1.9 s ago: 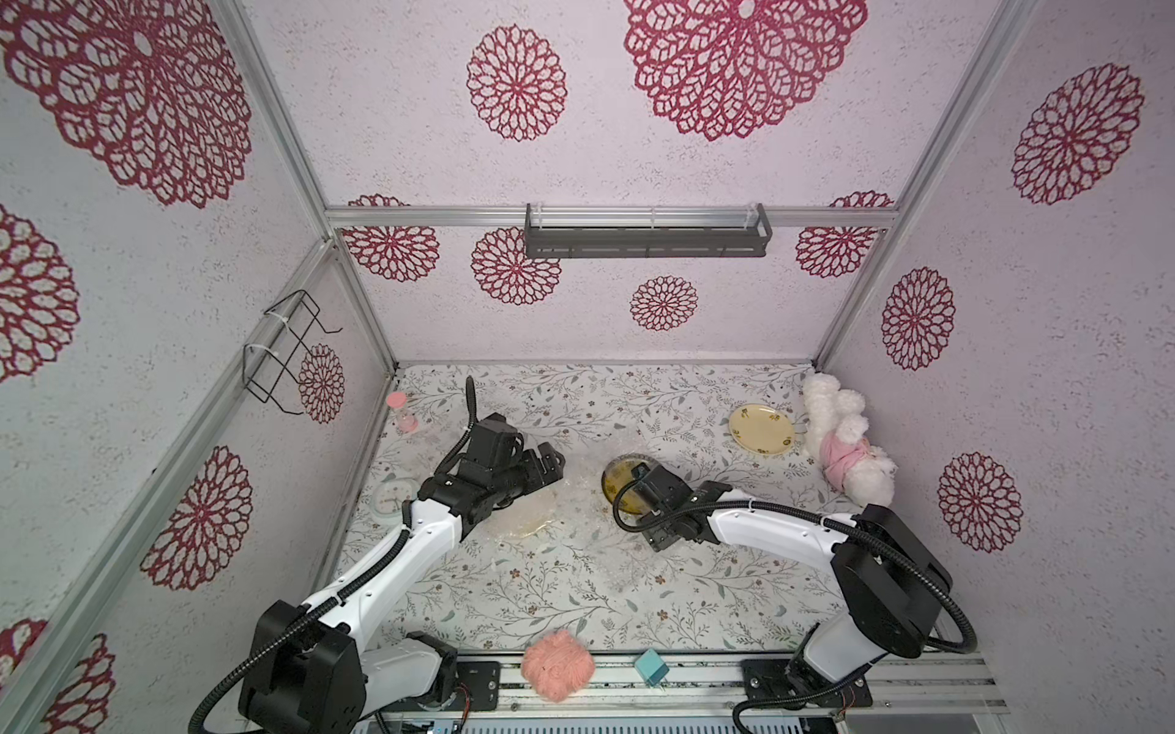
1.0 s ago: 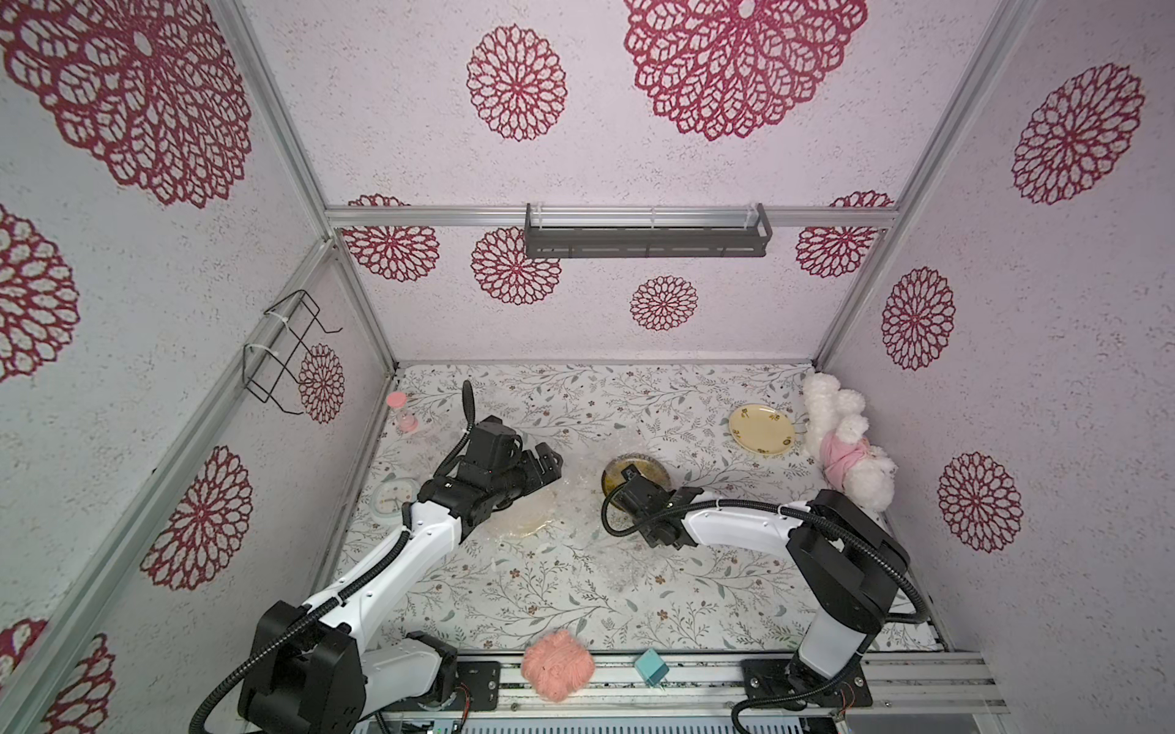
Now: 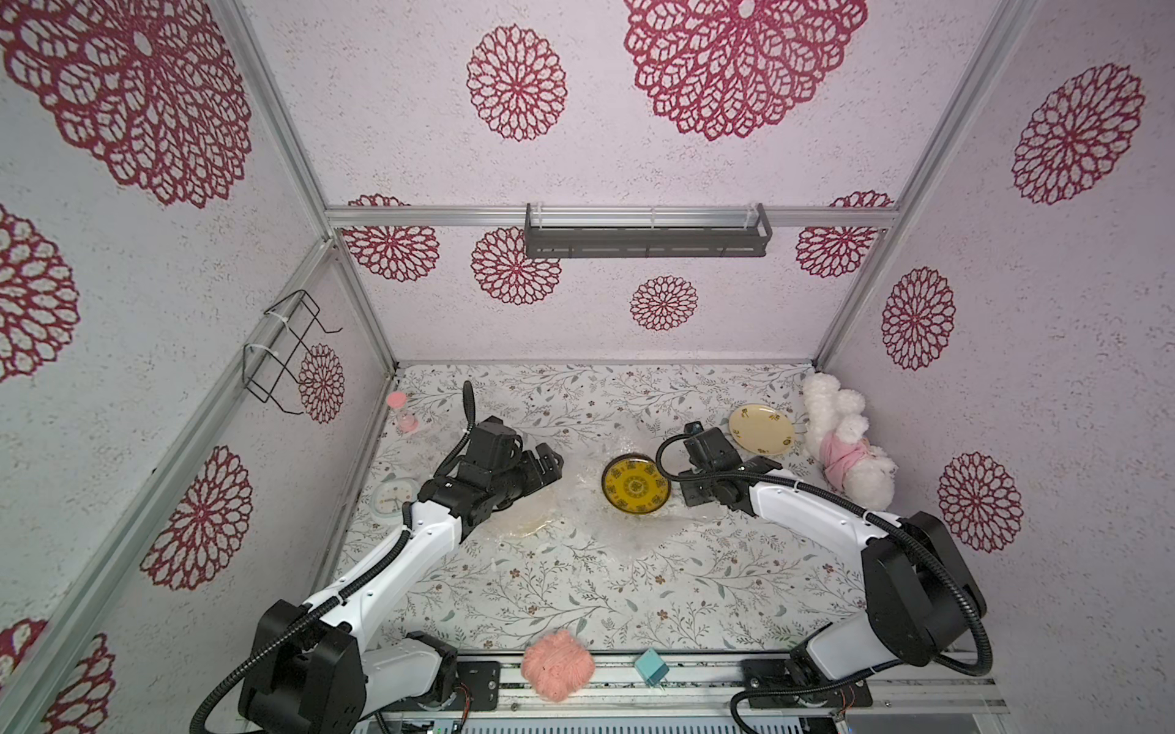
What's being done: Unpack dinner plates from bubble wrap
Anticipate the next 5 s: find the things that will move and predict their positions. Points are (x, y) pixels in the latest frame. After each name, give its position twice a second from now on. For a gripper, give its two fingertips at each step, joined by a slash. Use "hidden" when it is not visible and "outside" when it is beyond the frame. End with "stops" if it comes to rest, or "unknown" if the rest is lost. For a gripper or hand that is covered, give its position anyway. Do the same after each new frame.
robot's left gripper: (524, 482)/(561, 460) (547, 510)/(587, 491) (572, 530)/(611, 508) (580, 528)/(609, 512) (586, 535)/(603, 526) (589, 533)/(591, 532) (586, 531)/(587, 530) (588, 525)/(591, 524) (586, 527)/(592, 524) (565, 534)/(595, 522) (560, 536)/(591, 522)
robot's right gripper: (696, 482)/(698, 482) (702, 479)/(704, 479) (701, 479)/(704, 479) (702, 479)/(704, 478) (713, 479)/(717, 479) (731, 468)/(757, 468) (721, 440)/(762, 444) (679, 485)/(706, 498) (660, 489)/(681, 500) (657, 489)/(670, 496) (663, 488)/(669, 492)

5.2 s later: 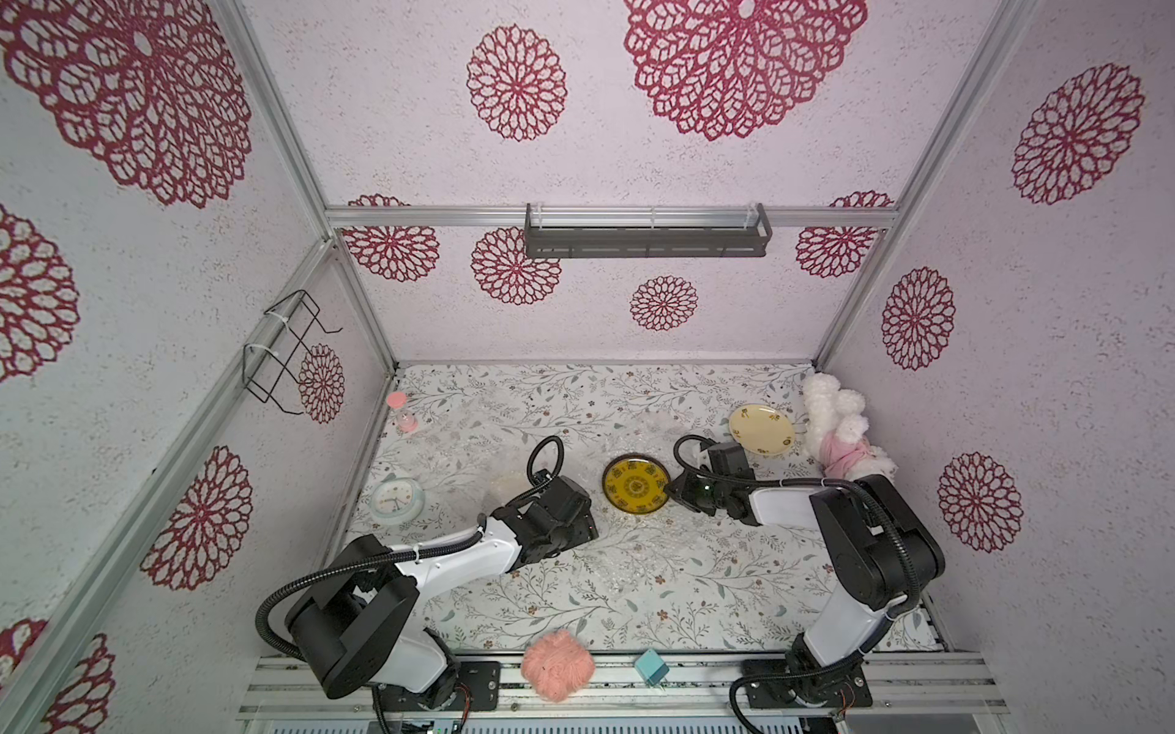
yellow patterned plate: (637, 484) (637, 484) (641, 482) (668, 466) (709, 448) (730, 439) (752, 429) (761, 428) stops
robot's right gripper: (664, 488)/(670, 492) (665, 488)/(671, 491) (670, 483)/(672, 484) (700, 471)/(701, 473) (743, 461)/(744, 463) (768, 444)/(769, 446) (782, 445)/(782, 447) (790, 446)/(791, 448) (786, 450)/(787, 452) (785, 447)/(788, 453) (780, 439)/(786, 448)

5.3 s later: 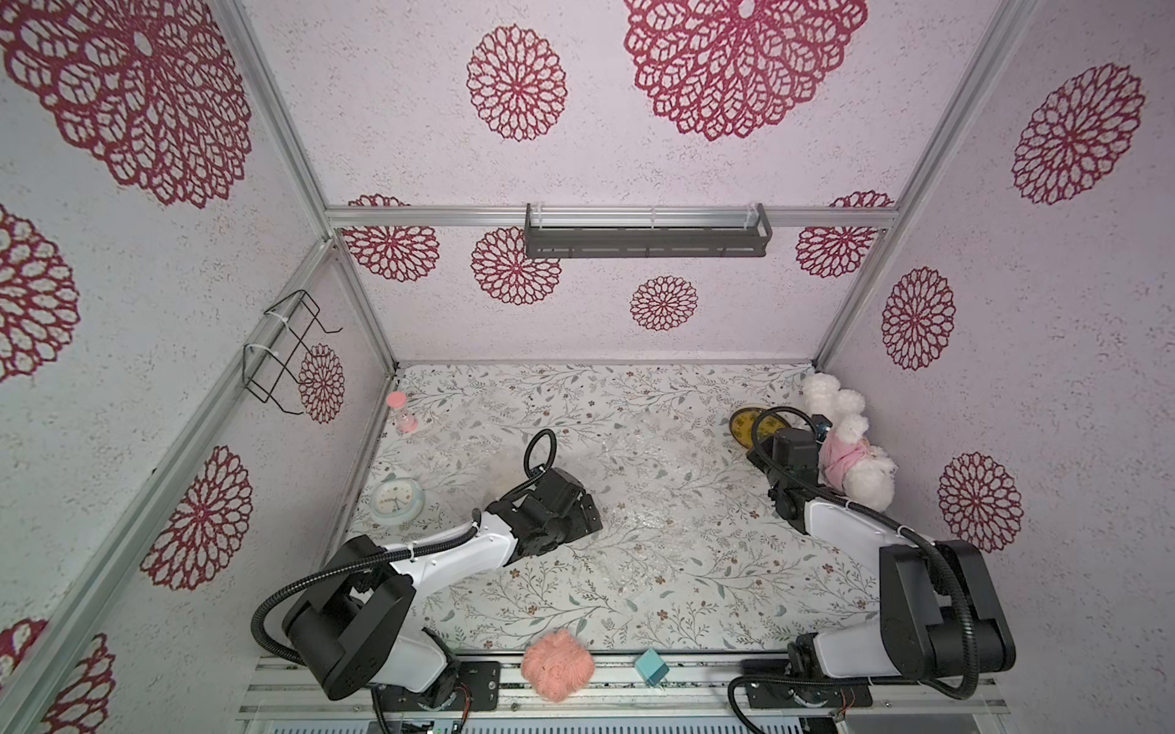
clear bubble wrap sheet: (648, 490) (648, 490) (647, 489) (631, 482) (582, 471) (531, 467) (512, 471) stops
robot's left gripper: (557, 533)/(597, 515) (562, 533)/(595, 518) (589, 512)/(591, 511) (600, 466)/(602, 465) (550, 447)/(552, 447) (499, 448)/(501, 447) (458, 449)/(460, 448) (441, 465)/(442, 464) (413, 476)/(454, 450) (428, 472)/(467, 443) (449, 481)/(487, 453)
robot's right gripper: (764, 437)/(775, 447) (744, 447)/(784, 470) (740, 481)/(780, 501) (743, 487)/(783, 508) (743, 478)/(781, 498) (739, 475)/(776, 495) (736, 477)/(773, 497) (735, 477)/(772, 496) (709, 485)/(744, 497) (654, 507)/(684, 512) (579, 517)/(601, 518)

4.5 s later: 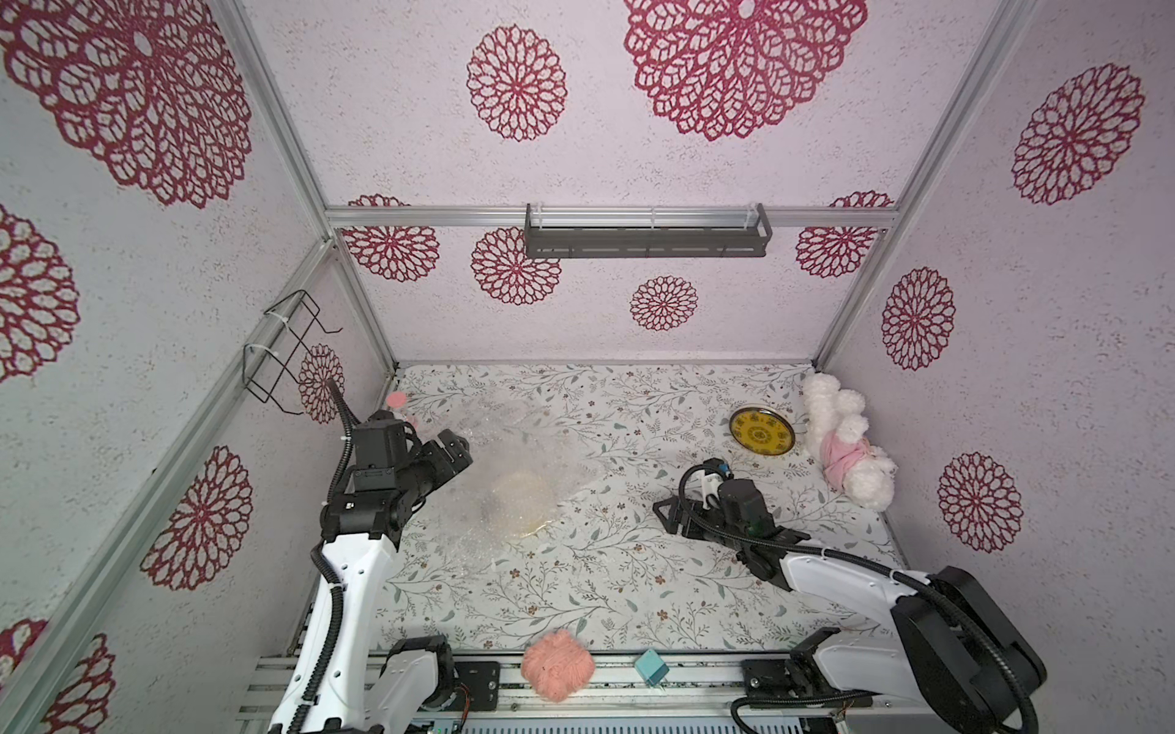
bubble-wrapped cream plate: (521, 503) (521, 503) (521, 503) (521, 503) (521, 503) (523, 503) (543, 504) (572, 505) (611, 508) (642, 514) (648, 516)
robot's left gripper: (428, 472)/(467, 443) (449, 481)/(487, 453) (456, 482)/(492, 455) (457, 483)/(494, 456) (459, 484)/(496, 458) (461, 484)/(497, 458) (462, 485)/(499, 459) (468, 491)/(502, 464) (485, 493)/(519, 468) (521, 485)/(557, 464) (549, 495)/(587, 472)
robot's right gripper: (654, 507)/(684, 512) (579, 517)/(601, 518) (546, 525)/(567, 527) (542, 528)/(559, 531) (537, 523)/(549, 528) (534, 517)/(543, 522) (557, 518)/(560, 520) (602, 512)/(605, 514) (644, 515)/(647, 517) (690, 515)/(693, 518) (702, 527)/(713, 534)

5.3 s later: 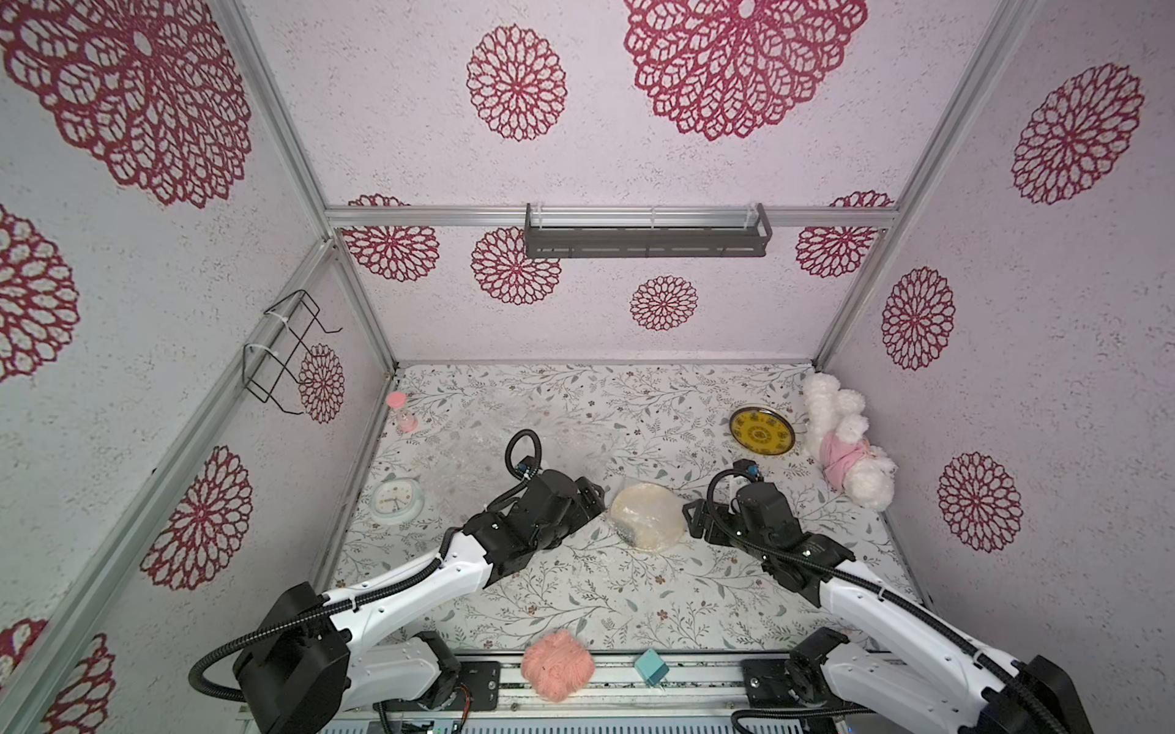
robot's left gripper: (569, 517)/(602, 491) (585, 532)/(617, 503) (592, 528)/(628, 504) (602, 526)/(638, 505) (610, 535)/(646, 513) (614, 533)/(650, 512) (613, 500)/(647, 478) (598, 491)/(632, 469) (606, 513)/(640, 492) (614, 503)/(647, 482) (606, 490)/(639, 468)
robot's right gripper: (684, 509)/(721, 516) (680, 514)/(722, 507) (667, 482)/(703, 481) (661, 483)/(693, 485) (663, 492)/(695, 495) (665, 502)/(697, 506) (670, 505)/(701, 510) (669, 489)/(701, 496) (665, 488)/(696, 494) (663, 500)/(694, 506) (649, 514)/(679, 519)

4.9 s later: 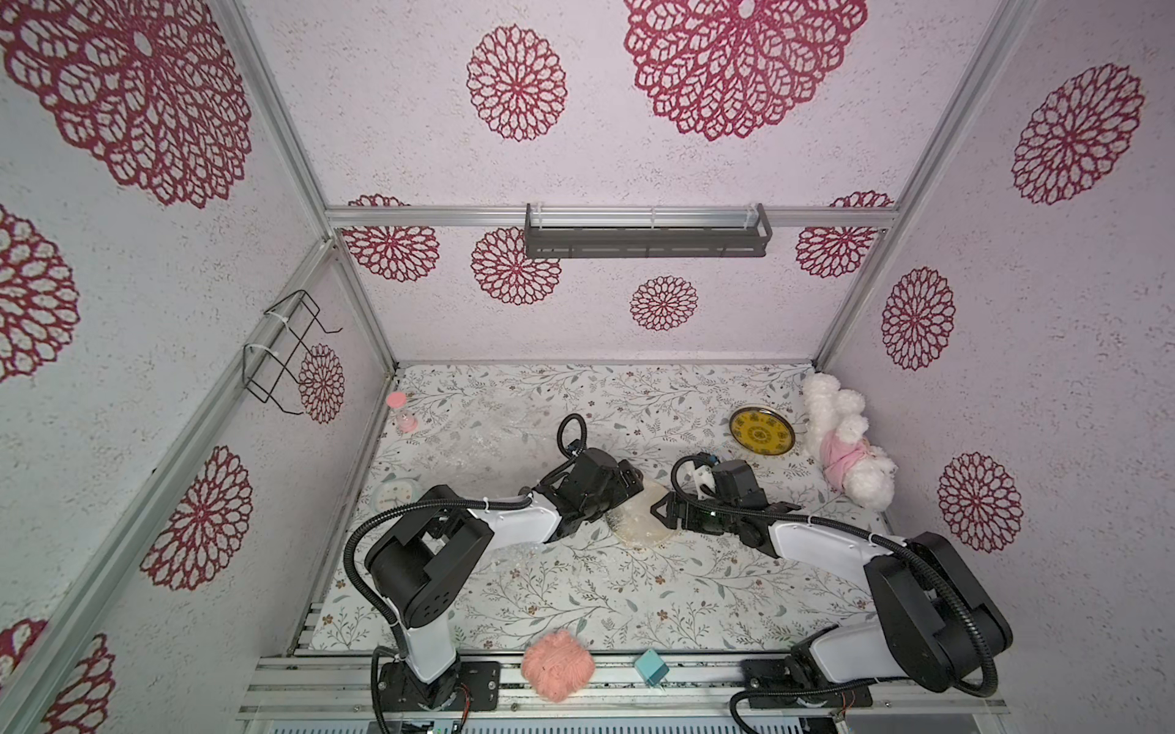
robot's left gripper: (607, 496)/(640, 474) (589, 475)/(623, 453) (566, 518)/(600, 494) (573, 531)/(600, 509) (580, 530)/(602, 511) (583, 534)/(605, 517) (595, 531)/(615, 515) (604, 525)/(620, 514) stops
robot's right gripper: (651, 510)/(682, 515) (652, 514)/(688, 518) (647, 522)/(684, 507) (640, 531)/(675, 507) (637, 536)/(666, 514) (643, 525)/(654, 515) (646, 519)/(651, 516) (645, 514)/(650, 511) (638, 519)/(664, 503) (641, 531)/(671, 511) (642, 530)/(663, 516)

